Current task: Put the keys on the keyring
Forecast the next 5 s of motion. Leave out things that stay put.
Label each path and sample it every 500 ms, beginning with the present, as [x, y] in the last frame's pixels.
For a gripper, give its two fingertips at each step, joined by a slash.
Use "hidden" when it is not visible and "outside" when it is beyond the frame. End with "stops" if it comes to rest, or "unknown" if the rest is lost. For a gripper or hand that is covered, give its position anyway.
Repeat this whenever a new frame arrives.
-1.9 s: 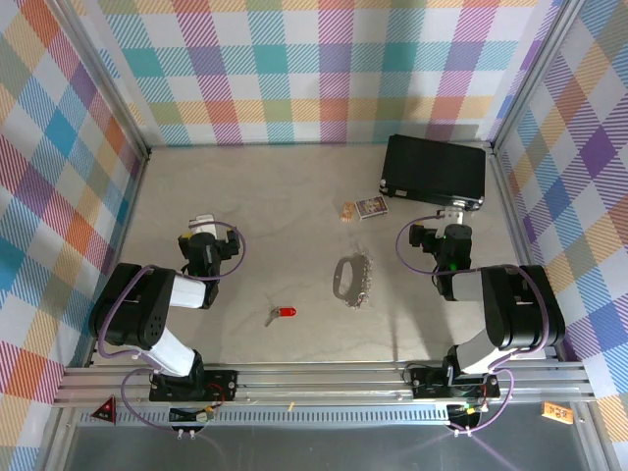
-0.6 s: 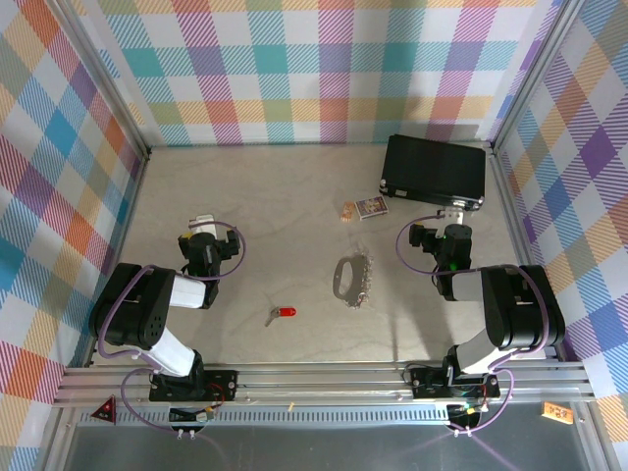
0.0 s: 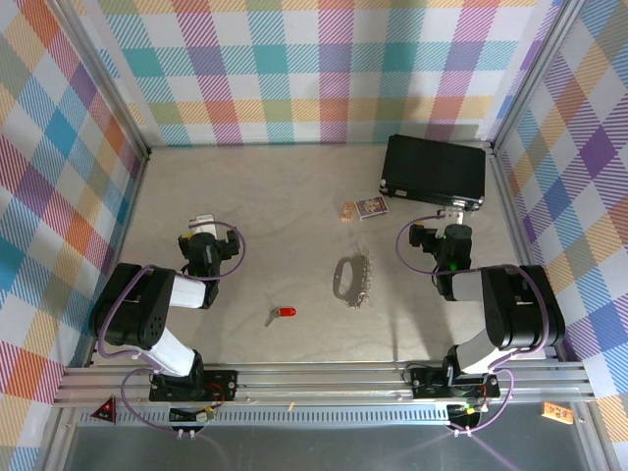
robot's left gripper: [193, 234]/[226, 228] [193, 233]/[227, 228] [191, 229]/[226, 224] [197, 223]/[230, 213] [281, 243]/[308, 246] [328, 287]/[345, 297] [338, 298]/[349, 305] [342, 299]/[350, 303] [345, 299]/[351, 303] stops
robot's right gripper: [420, 223]/[452, 225] [420, 223]/[452, 225] [417, 215]/[452, 215] [410, 212]/[444, 217] [386, 242]/[413, 248] [383, 268]/[406, 275] [382, 271]/[405, 279] stops

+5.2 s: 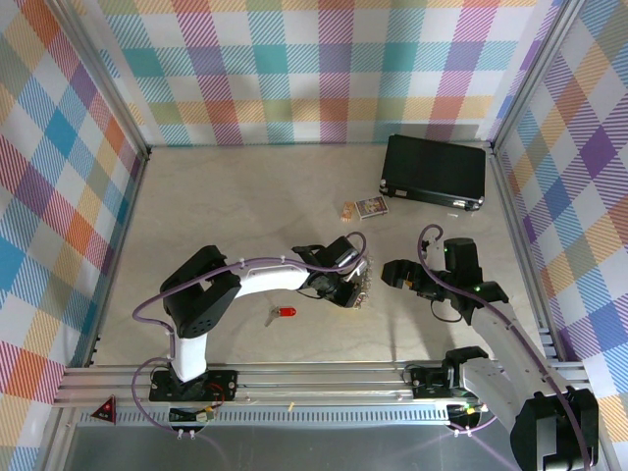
metal keyring plate with rings: [352, 281] [352, 281] [352, 281] [352, 281] [352, 277] [347, 272] [339, 268] [331, 264] [326, 264] [323, 272] [322, 278]
robot's left gripper: [349, 299]/[352, 301] [347, 300]/[352, 303] [348, 301]/[351, 302] [347, 302]/[350, 303] [346, 300]/[347, 300] [338, 276]/[338, 276] [330, 257]/[331, 257] [328, 254]/[329, 254] [325, 256]/[326, 257] [324, 265]/[324, 265] [325, 269]/[325, 270]
robot's right gripper: [382, 273]/[405, 281] [383, 272]/[407, 279] [385, 270]/[409, 276] [387, 271]/[412, 276] [388, 270]/[413, 276] [388, 267]/[411, 271] [376, 269]/[391, 257] [356, 284]/[365, 262] [339, 291]/[348, 269] [332, 286]/[338, 270] [330, 284]/[334, 271]

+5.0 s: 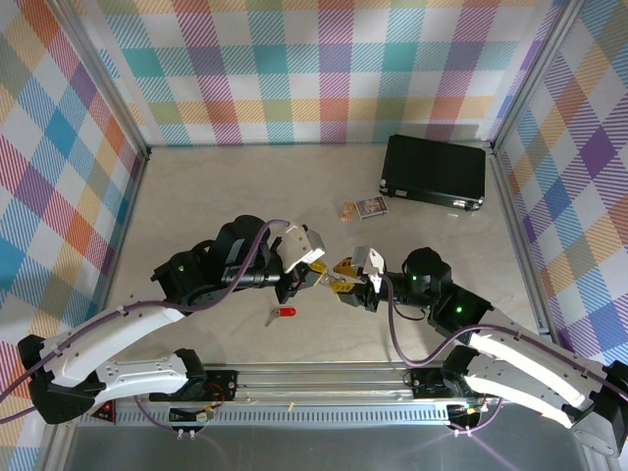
metal keyring plate with rings: [322, 278] [324, 274] [329, 267] [336, 261] [340, 258] [342, 257] [342, 258] [339, 261] [338, 260] [340, 255] [338, 263]
robot's left gripper: [325, 269]/[325, 270] [325, 269]/[325, 270] [329, 258]/[330, 259] [335, 249]/[335, 250] [338, 244]/[338, 244] [342, 241]/[343, 242] [342, 243]/[342, 244] [339, 251]/[340, 252] [335, 249]/[336, 249] [340, 237]/[340, 238] [344, 234]/[344, 234]
robot's right gripper: [330, 284]/[334, 271] [331, 282]/[332, 279] [338, 267]/[339, 264] [342, 262]/[343, 260] [343, 259]/[344, 257] [343, 258]/[345, 256] [345, 257]/[347, 255] [344, 262]/[346, 260] [342, 261]/[343, 258] [343, 256]/[345, 254] [342, 257]/[344, 253]

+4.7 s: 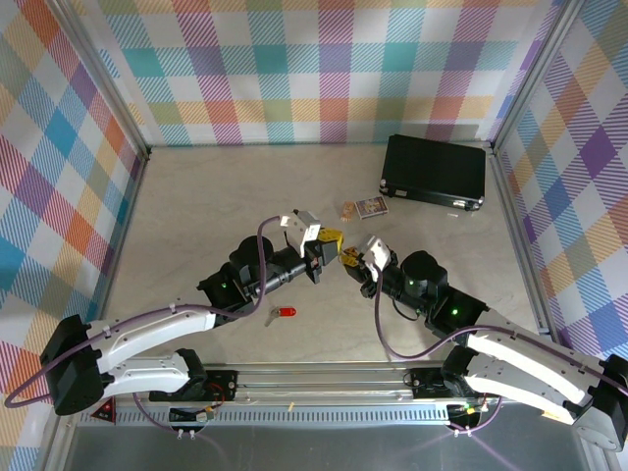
metal keyring plate with rings: [341, 254] [336, 269] [335, 272] [335, 276] [329, 294] [333, 299] [332, 299] [333, 299] [338, 295] [338, 297] [334, 291]
robot's left gripper: [342, 235]/[342, 236] [345, 235]/[345, 236] [342, 244]/[343, 245] [339, 256]/[339, 257] [337, 263]/[338, 264] [338, 267]/[338, 268] [338, 269]/[338, 270] [338, 271]/[338, 272] [339, 275]/[339, 276] [338, 274]/[338, 276] [317, 265]/[322, 280]
robot's right gripper: [342, 256]/[344, 254] [337, 263]/[348, 248] [344, 274]/[354, 253] [347, 281]/[349, 270] [342, 281]/[344, 270] [338, 277]/[339, 269] [335, 276]/[336, 273] [336, 278]/[336, 278] [337, 281]/[337, 280] [338, 280]/[338, 280] [340, 274]/[341, 273]

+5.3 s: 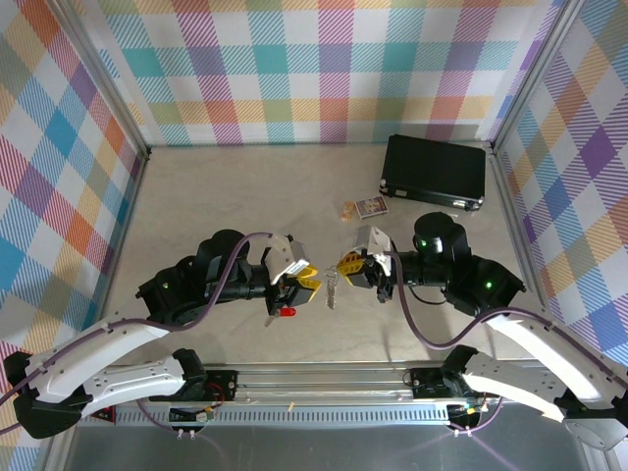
metal keyring plate with rings: [332, 287] [335, 292] [334, 296] [334, 293] [332, 292] [331, 292] [327, 300] stops
robot's left gripper: [316, 273]/[320, 285] [312, 259]/[325, 301] [325, 262]/[334, 302] [322, 268]/[328, 286] [326, 269]/[329, 277] [327, 272]/[329, 277] [325, 279]/[326, 285] [321, 280]/[323, 290] [323, 286]/[324, 291] [323, 290]/[323, 291] [320, 285]/[321, 286]
robot's right gripper: [338, 269]/[338, 269] [337, 273]/[337, 273] [336, 274]/[336, 273] [335, 273]/[335, 273] [333, 277]/[333, 276] [332, 277]/[332, 276] [330, 284]/[330, 284] [328, 287]/[328, 286] [327, 289]/[327, 288] [327, 291]/[327, 290] [329, 296]/[330, 280]

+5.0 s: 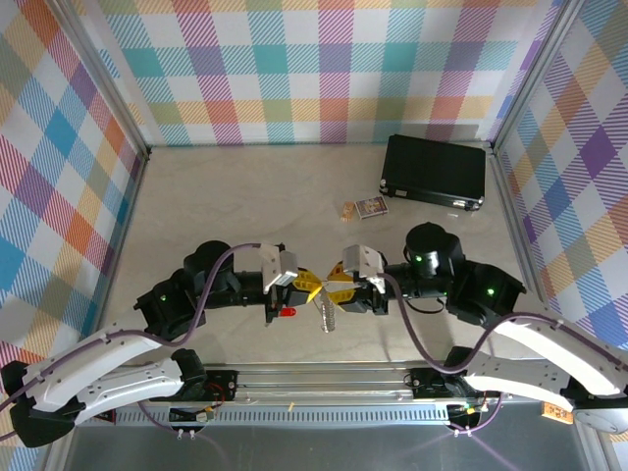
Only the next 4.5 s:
metal keyring plate with rings: [325, 304] [317, 293] [319, 299] [319, 301] [318, 295] [322, 291] [325, 292] [324, 299] [321, 295] [324, 300]
robot's left gripper: [321, 285]/[321, 286] [316, 282]/[316, 283] [315, 282]/[315, 282] [315, 282]/[315, 283] [316, 281]/[316, 282] [312, 266]/[315, 277] [314, 272]/[318, 284] [318, 283]/[318, 284] stops
robot's right gripper: [328, 296]/[329, 280] [332, 287]/[333, 272] [325, 288]/[325, 274] [321, 284]/[321, 276] [319, 283]/[319, 283] [325, 277]/[325, 277] [324, 280]/[324, 279] [323, 285]/[323, 284] [325, 294]/[327, 275] [328, 285]/[330, 276]

